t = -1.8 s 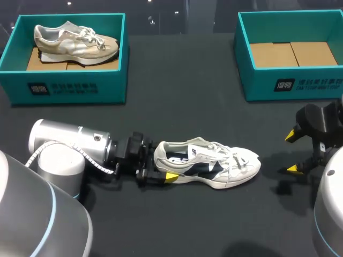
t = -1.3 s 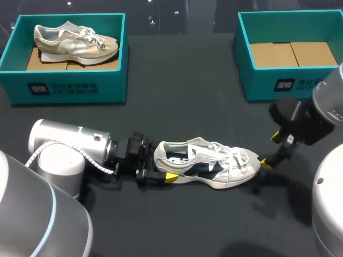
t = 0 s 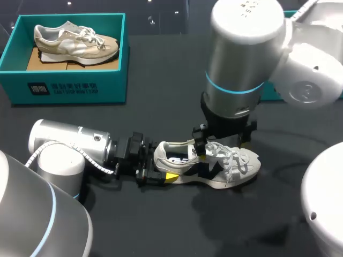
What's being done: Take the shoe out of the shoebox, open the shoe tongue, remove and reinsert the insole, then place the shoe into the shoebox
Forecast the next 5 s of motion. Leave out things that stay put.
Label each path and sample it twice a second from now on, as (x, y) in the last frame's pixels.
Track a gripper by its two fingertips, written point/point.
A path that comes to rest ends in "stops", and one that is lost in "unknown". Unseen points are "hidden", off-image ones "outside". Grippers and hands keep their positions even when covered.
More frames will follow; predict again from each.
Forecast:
robot's right gripper: (204, 158)/(236, 149) (190, 160)/(223, 151) (180, 159)/(211, 152) (180, 157)/(209, 149) (183, 158)/(212, 149) (185, 161)/(212, 152) (194, 158)/(207, 153) (204, 154)/(205, 154) (210, 153)/(212, 153) (226, 146)/(227, 145) (243, 150)/(244, 150)

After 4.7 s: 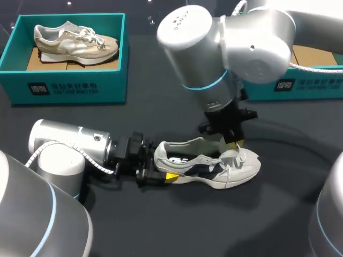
robot's right gripper: (235, 146)/(236, 146) (244, 154)/(249, 153) (238, 151)/(259, 146) (230, 132)/(240, 126) (199, 132)/(199, 132) (192, 149)/(192, 149) (191, 153)/(191, 153) (181, 158)/(181, 158) (189, 159)/(189, 159) (196, 159)/(197, 158) (198, 168)/(200, 157)

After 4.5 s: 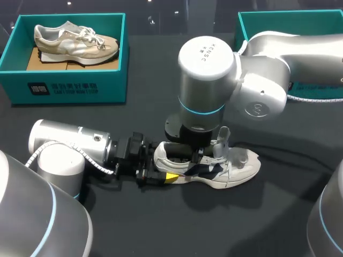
robot's right gripper: (196, 159)/(197, 158) (198, 168)/(200, 157) (199, 168)/(199, 167) (197, 168)/(197, 167) (205, 161)/(205, 160) (206, 158)/(205, 157) (202, 157)/(201, 156) (200, 159)/(199, 152) (198, 161)/(200, 152) (194, 160)/(196, 152) (194, 160)/(194, 160)

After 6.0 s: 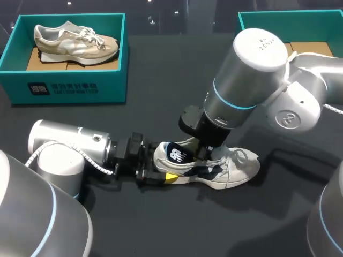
black insole with white logo: (207, 161) (207, 162) (207, 162) (208, 163) (209, 161) (212, 159) (205, 158) (198, 158) stops
robot's right gripper: (196, 161)/(197, 158) (191, 162)/(196, 153) (190, 166)/(194, 158) (195, 165)/(195, 165) (203, 161)/(203, 161) (204, 156)/(204, 156) (192, 153)/(192, 153) (185, 154)/(185, 154) (188, 154)/(188, 142) (185, 155)/(184, 145) (181, 157)/(178, 148)

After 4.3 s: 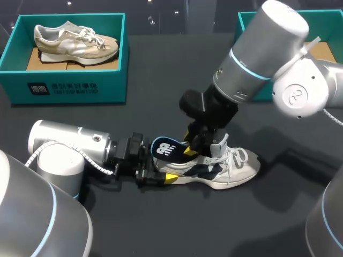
black insole with white logo: (197, 157) (197, 157) (197, 157) (196, 157) (196, 157) (190, 154) (180, 148) (185, 138) (196, 110) (211, 108) (231, 121)
robot's right gripper: (187, 155)/(186, 145) (181, 156)/(180, 146) (179, 158)/(177, 151) (179, 158)/(176, 154) (176, 159)/(175, 156) (169, 156)/(169, 155) (162, 151)/(161, 150) (170, 132)/(169, 131) (183, 103)/(182, 102) (193, 98)/(193, 98) (219, 106)/(219, 106)

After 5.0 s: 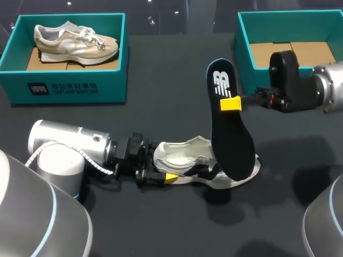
black insole with white logo: (231, 121) (236, 127) (245, 138) (247, 140) (249, 142) stops
robot's left gripper: (179, 156)/(177, 177) (179, 156)/(177, 177) (179, 156)/(177, 177) (179, 156)/(177, 177) (175, 155)/(174, 178) (169, 153)/(168, 176) (166, 151)/(166, 174) (160, 145)/(161, 169) (161, 143)/(164, 167) (162, 143)/(164, 168) (167, 138)/(168, 163)
robot's right gripper: (219, 106)/(219, 106) (226, 113)/(225, 112) (240, 124)/(239, 123) (243, 129)/(242, 128) stops

